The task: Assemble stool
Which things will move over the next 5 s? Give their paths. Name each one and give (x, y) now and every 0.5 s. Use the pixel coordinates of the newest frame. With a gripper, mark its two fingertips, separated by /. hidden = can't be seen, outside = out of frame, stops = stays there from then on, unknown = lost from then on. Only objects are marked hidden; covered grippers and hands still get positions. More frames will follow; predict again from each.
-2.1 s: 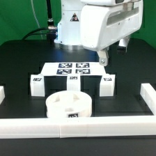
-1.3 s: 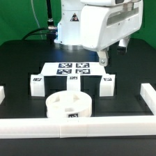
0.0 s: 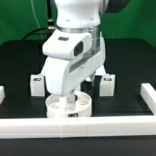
round white stool seat: (69, 105) (70, 104) (70, 105) (76, 105) (91, 106) (121, 107) (131, 108) (129, 107) stops
gripper: (73, 101)/(87, 89) (73, 105)/(86, 92) (79, 99)/(81, 97) (80, 98)/(80, 98) (102, 97)/(102, 97) (126, 100)/(126, 99) (138, 101)/(138, 101) (134, 105)/(139, 97) (128, 84)/(138, 73) (93, 89)/(105, 79) (91, 89)/(108, 80)

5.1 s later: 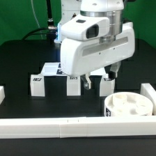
white stool leg: (107, 85) (107, 85) (107, 85) (107, 85) (107, 85) hidden hidden hidden hidden (115, 73) (119, 65)
gripper: (91, 87)/(111, 79) (91, 84)/(117, 79) (93, 83)/(121, 82) (94, 82)/(121, 81) (93, 82)/(120, 82) (94, 82)/(120, 82) (92, 83)/(117, 82) (101, 85)/(113, 85) (103, 82)/(116, 82) (107, 71)/(121, 70) (110, 70)/(125, 69)

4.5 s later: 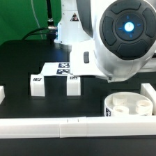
white stool leg: (115, 73) (119, 65) (124, 62) (133, 65) (142, 70) (147, 77) (147, 81) (146, 85) (146, 86) (145, 87) (144, 87)
gripper: (107, 71)/(121, 70) (110, 70)/(125, 69) (116, 63)/(131, 61) (128, 62)/(144, 60) (135, 68)/(152, 65) (138, 71)/(155, 69) (138, 77)/(154, 75) (137, 81)/(153, 78) (138, 82)/(154, 80) (134, 83)/outside (131, 71)/outside

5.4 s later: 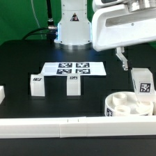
white stool leg: (144, 87) (144, 87) (145, 87) (148, 87) (148, 87) (147, 87) (147, 87) (147, 87) (146, 87) (144, 86) (144, 85)
gripper: (132, 69)/outside (129, 71)/outside (130, 70)/outside (139, 72)/outside (143, 74)/(153, 64) (150, 76)/(148, 65) outside/(148, 66) outside/(143, 70) outside/(146, 73) (155, 80)/(148, 74) (148, 80)/(151, 74)

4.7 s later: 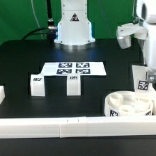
white stool leg: (144, 85) (143, 84) (145, 84) (146, 83) (146, 84) (147, 86) (148, 87) stops
gripper: (151, 80)/(148, 74) (147, 80)/(153, 75) (144, 80)/outside (140, 79)/outside (137, 78)/(154, 79) (141, 77)/(154, 81) (143, 77)/(152, 81) (142, 68)/outside (140, 66)/outside (143, 70)/outside (144, 72)/outside

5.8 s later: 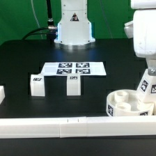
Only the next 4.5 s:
white stool leg: (149, 88) (149, 88) (149, 88) (150, 88) (151, 88) (149, 88) (149, 89) (149, 90) (148, 89) (146, 89)
gripper: (155, 73)/outside outside/(149, 72) outside/(143, 75) (152, 81)/(144, 77) (149, 82)/(146, 77) (145, 82)/(148, 77) (142, 81)/(152, 78) (141, 81)/outside (141, 80)/outside (142, 80)/outside

